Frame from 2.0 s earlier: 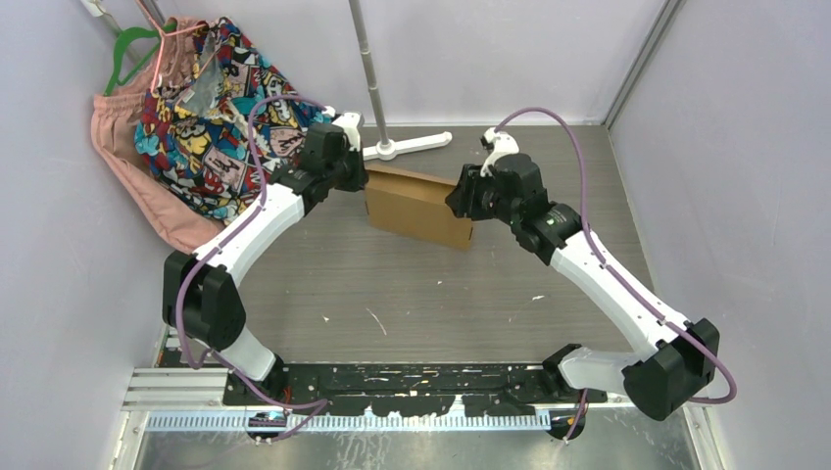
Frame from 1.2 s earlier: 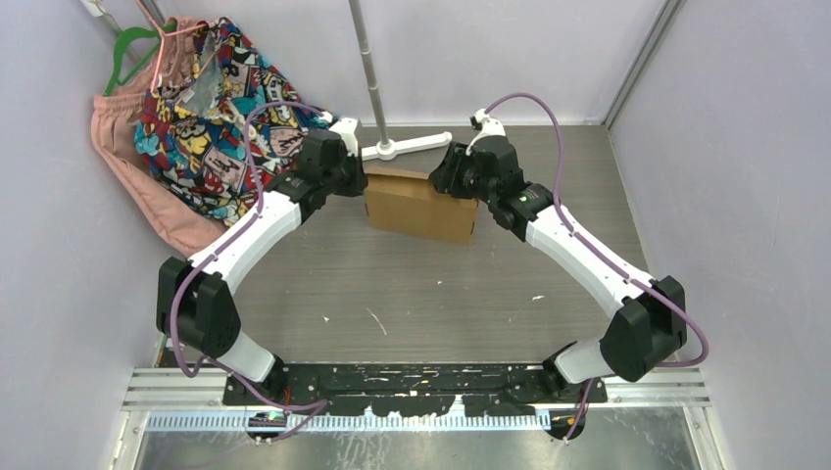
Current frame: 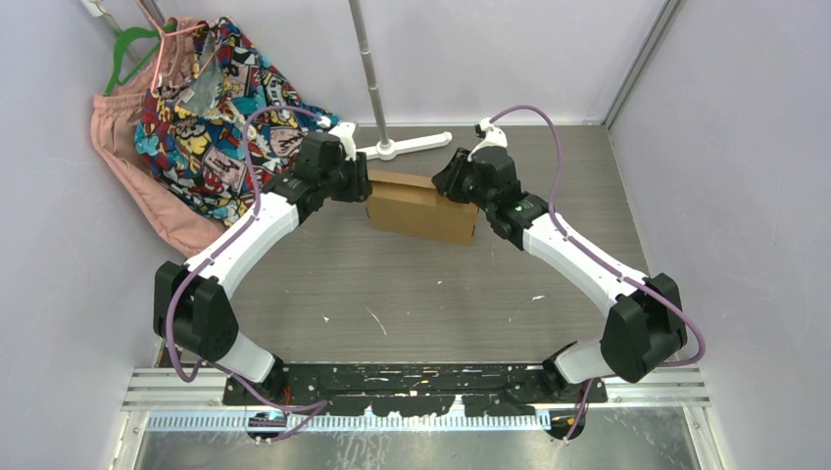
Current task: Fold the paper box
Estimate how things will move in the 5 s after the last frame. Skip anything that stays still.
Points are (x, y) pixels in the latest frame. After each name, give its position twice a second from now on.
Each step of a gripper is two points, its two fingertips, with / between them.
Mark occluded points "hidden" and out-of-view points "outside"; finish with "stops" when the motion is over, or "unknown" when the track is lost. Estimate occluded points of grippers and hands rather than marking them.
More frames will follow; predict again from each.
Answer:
robot's left gripper: (358, 188)/(371, 189) (359, 197)/(369, 199) (359, 184)/(369, 185) (368, 174)/(377, 175) (375, 165)/(379, 165) (379, 177)/(381, 177) stops
robot's right gripper: (435, 178)/(442, 180) (434, 177)/(442, 178) (434, 178)/(441, 180) (434, 178)/(441, 179) (434, 178)/(441, 180) (434, 181)/(441, 182) (444, 186)/(452, 188) (469, 190)/(477, 191) (473, 226)/(479, 227) (477, 160)/(479, 161) (478, 190)/(479, 190)

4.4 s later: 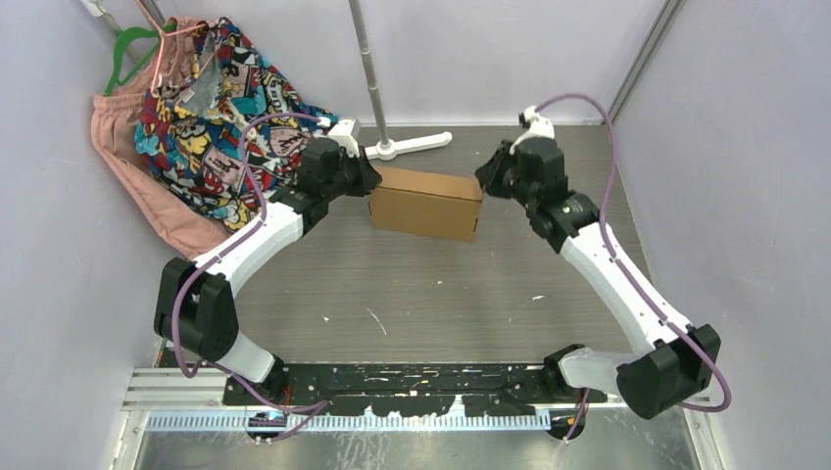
robot's left gripper: (378, 177)/(380, 177) (378, 178)/(380, 178) (378, 178)/(380, 178) (378, 178)/(380, 178) (378, 178)/(381, 178) (372, 179)/(381, 180) (358, 180)/(359, 180) (358, 170)/(359, 170) (364, 182)/(365, 182) stops
robot's right gripper: (478, 172)/(480, 173) (477, 189)/(478, 189) (484, 190)/(485, 190) (486, 189)/(487, 189) (479, 190)/(480, 190) (475, 195)/(475, 195) (474, 195)/(474, 195) (473, 195)/(474, 195) (473, 194)/(473, 194) (472, 194)/(473, 194) (458, 183)/(463, 183)

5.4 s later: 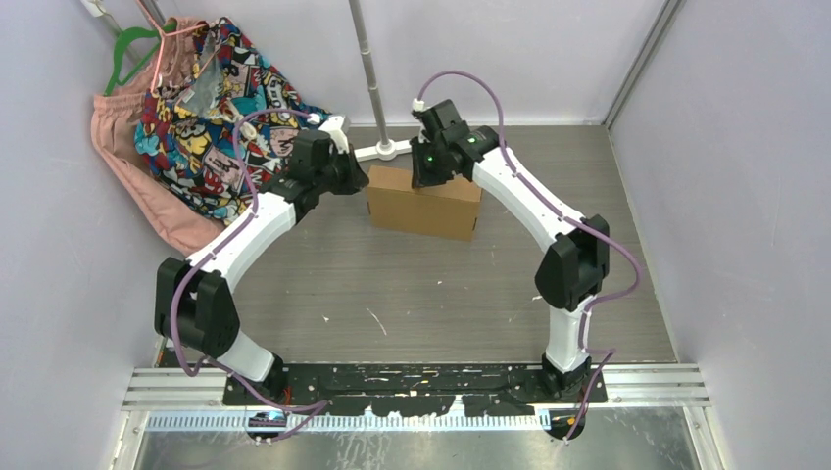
brown cardboard box: (423, 203) (426, 205) (428, 207) (435, 216) (440, 221) (440, 221) (434, 216) (428, 212) stops
robot's left gripper: (367, 180)/(368, 180) (371, 180)/(372, 180) (373, 182)/(374, 182) (373, 210)/(374, 210) (353, 252)/(361, 252) (349, 232)/(361, 231) (368, 239)/(378, 238) (353, 235)/(363, 234) (339, 194)/(349, 192) (367, 212)/(376, 212) (342, 219)/(356, 218)
robot's right gripper: (415, 184)/(419, 184) (406, 179)/(410, 179) (410, 187)/(415, 186) (431, 212)/(436, 211) (449, 231)/(461, 230) (512, 232)/(527, 237) (480, 241)/(491, 243) (493, 229)/(506, 233) (486, 225)/(498, 228) (483, 217)/(495, 220) (487, 219)/(512, 226)

